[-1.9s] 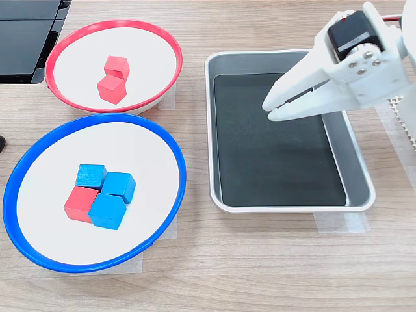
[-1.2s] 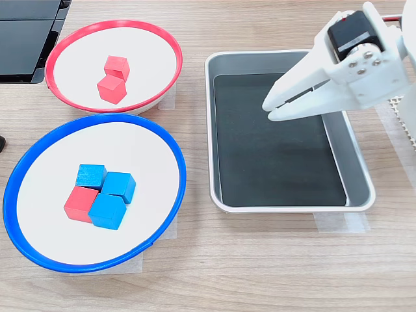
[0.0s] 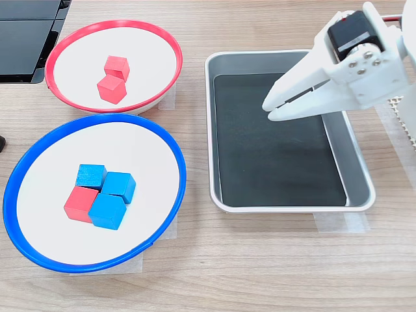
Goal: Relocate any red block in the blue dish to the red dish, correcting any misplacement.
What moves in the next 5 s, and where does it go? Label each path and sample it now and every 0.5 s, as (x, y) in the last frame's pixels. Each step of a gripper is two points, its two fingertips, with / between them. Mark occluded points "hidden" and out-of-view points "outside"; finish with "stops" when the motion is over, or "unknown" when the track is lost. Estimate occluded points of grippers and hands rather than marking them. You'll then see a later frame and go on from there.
blue block: (119, 188) (119, 188) (119, 188) (119, 188) (119, 188) (119, 188) (119, 188) (119, 188) (120, 188) (128, 191) (137, 193)
white robot gripper: (264, 109)/(269, 118) (264, 109)/(269, 118) (258, 96)/(264, 105) (211, 48)/(217, 55) (110, 54)/(107, 62) (98, 101)/(80, 116) (86, 148)/(53, 170) (84, 183)/(42, 211) (89, 189)/(49, 220) (92, 189)/(62, 220) (92, 191)/(74, 220)

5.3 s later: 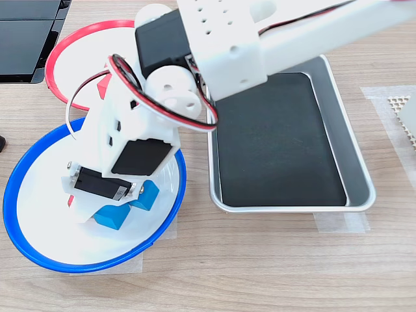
red block: (83, 202) (85, 143) (86, 83) (97, 64) (114, 72) (132, 79) (138, 83) (136, 85) stops
white robot gripper: (91, 193)/(78, 222) (91, 135)/(72, 159) (91, 77)/(66, 97) (102, 57)/(76, 76) (119, 64)/(97, 83) (137, 71)/(117, 91) (147, 67)/(134, 84) (152, 54)/(149, 67) (157, 42)/(163, 51) (194, 56)/(202, 64) (252, 88)/(257, 98)

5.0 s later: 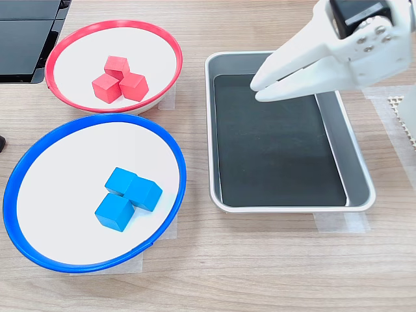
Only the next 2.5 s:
white robot gripper: (252, 88)/(257, 98) (267, 100)/(272, 110) (271, 107)/(276, 116) stops

